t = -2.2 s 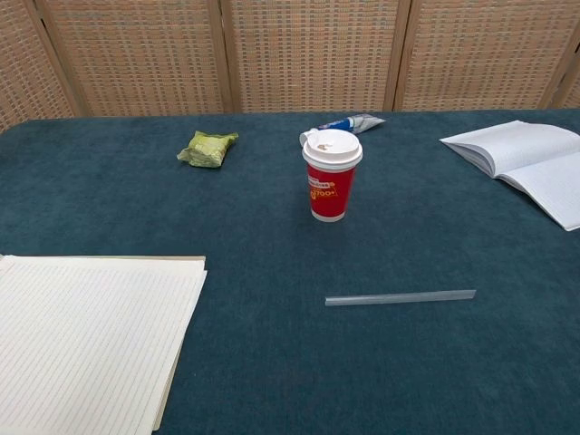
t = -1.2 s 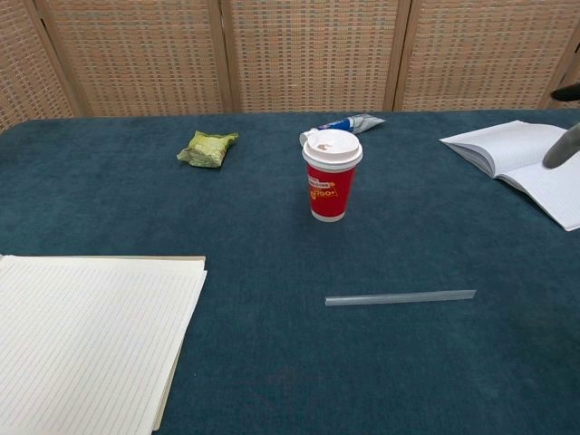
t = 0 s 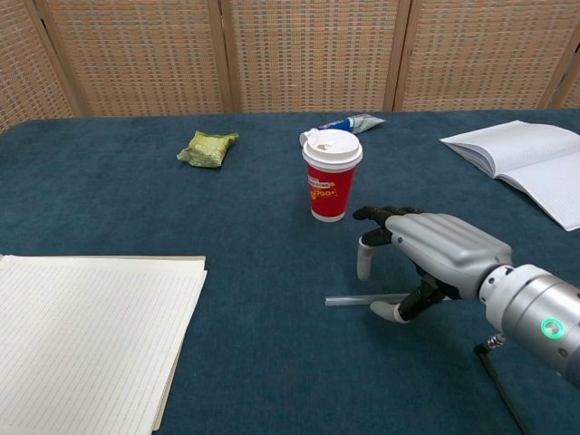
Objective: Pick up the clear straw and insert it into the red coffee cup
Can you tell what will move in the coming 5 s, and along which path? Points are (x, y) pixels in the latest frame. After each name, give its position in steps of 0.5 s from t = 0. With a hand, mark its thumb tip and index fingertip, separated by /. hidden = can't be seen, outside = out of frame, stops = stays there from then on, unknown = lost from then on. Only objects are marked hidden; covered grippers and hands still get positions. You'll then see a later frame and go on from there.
clear straw: (401, 297) (401, 297) (401, 299) (405, 278) (418, 189) (423, 59) (386, 14) (339, 38) (319, 56) (311, 67) (306, 73)
five-fingered robot hand: (372, 306)/(362, 277) (368, 308)/(363, 286) (368, 308)/(366, 295) (372, 286)/(370, 276) (391, 187)/(388, 178) (409, 44)/(407, 40) (379, 0)/(381, 0) (332, 0)/(334, 0) (310, 12)/(313, 11) (304, 27)/(307, 25) (301, 37)/(303, 34)

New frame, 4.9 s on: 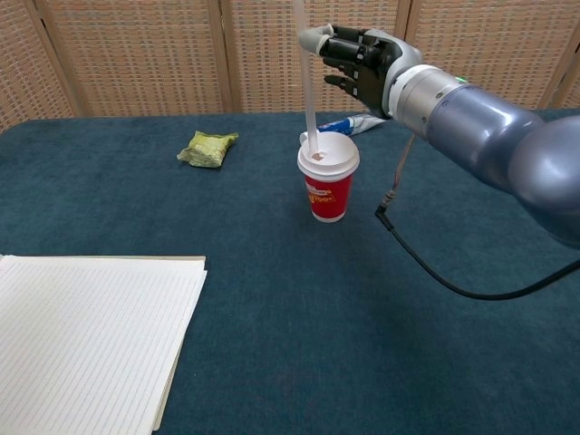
clear straw: (306, 74) (307, 67) (310, 65) (315, 64) (320, 64) (321, 66) (322, 66) (321, 66) (321, 68) (321, 69) (320, 64)
five-fingered robot hand: (301, 39)/(304, 36) (299, 29)/(302, 26) (303, 30)/(305, 27) (307, 30)/(310, 27) (312, 31)/(314, 29) (314, 36)/(316, 34) (315, 38)/(318, 37) (315, 39)/(317, 37) (313, 44)/(316, 41) (312, 43)/(315, 40) (310, 34)/(313, 32)

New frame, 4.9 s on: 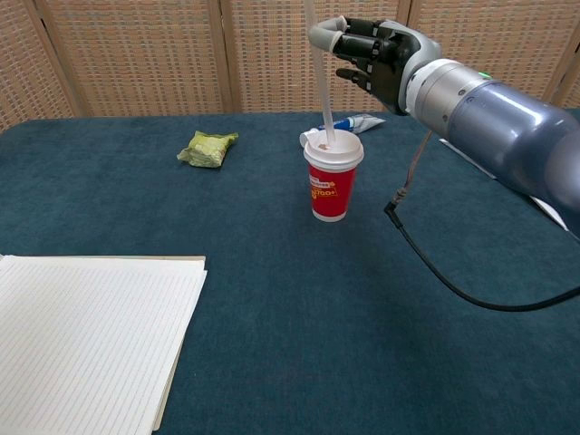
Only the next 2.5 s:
clear straw: (320, 64) (322, 63) (323, 70) (327, 157) (326, 162) (326, 162)
five-fingered robot hand: (310, 34)/(313, 32) (313, 34)/(315, 31) (314, 44)/(316, 41) (306, 46)/(310, 40) (326, 47)/(329, 33) (398, 57)/(396, 22)

